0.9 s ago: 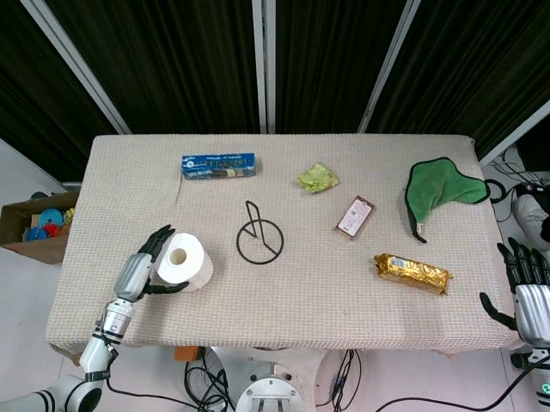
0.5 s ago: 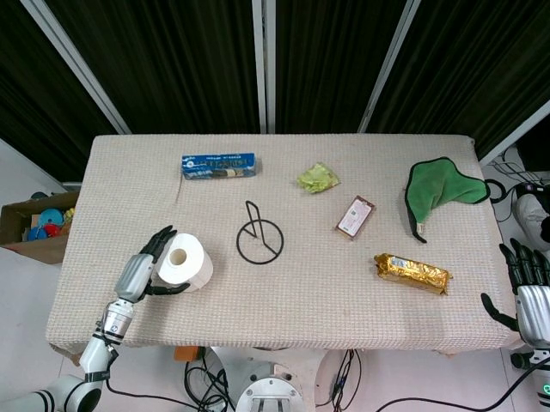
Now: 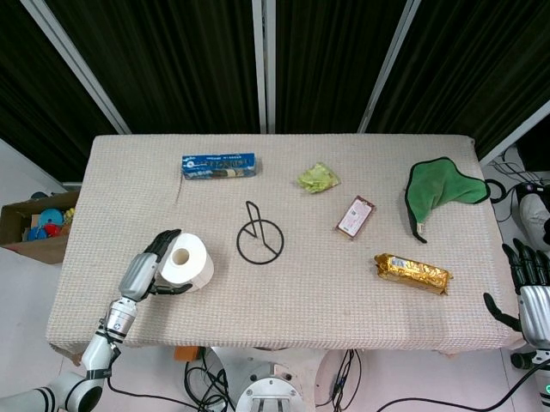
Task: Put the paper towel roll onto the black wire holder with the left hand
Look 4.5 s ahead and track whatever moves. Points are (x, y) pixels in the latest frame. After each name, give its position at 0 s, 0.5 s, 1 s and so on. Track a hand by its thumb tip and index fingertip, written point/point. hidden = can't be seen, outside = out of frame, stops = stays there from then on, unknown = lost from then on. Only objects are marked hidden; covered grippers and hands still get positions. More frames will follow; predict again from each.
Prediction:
white paper towel roll: (187, 263) (182, 255) (172, 211) (197, 190) (229, 191) (241, 199) (250, 215) (260, 231) stops
left robot hand: (192, 285)/(180, 231) (186, 276)/(179, 230) (176, 241)/(162, 180) (200, 221)/(188, 154) (232, 220)/(225, 156) (244, 227)/(241, 167) (249, 237)/(250, 179) (237, 242)/(233, 176) (183, 268)/(179, 206) (103, 315)/(90, 257)
right robot hand: (486, 294)/(504, 245) (484, 294)/(502, 245) (483, 294)/(500, 245) (484, 294)/(502, 245) (487, 293)/(505, 245) (487, 293)/(505, 245) (488, 294)/(506, 245) (487, 294)/(505, 246) (484, 295)/(502, 247) (473, 296)/(486, 248)

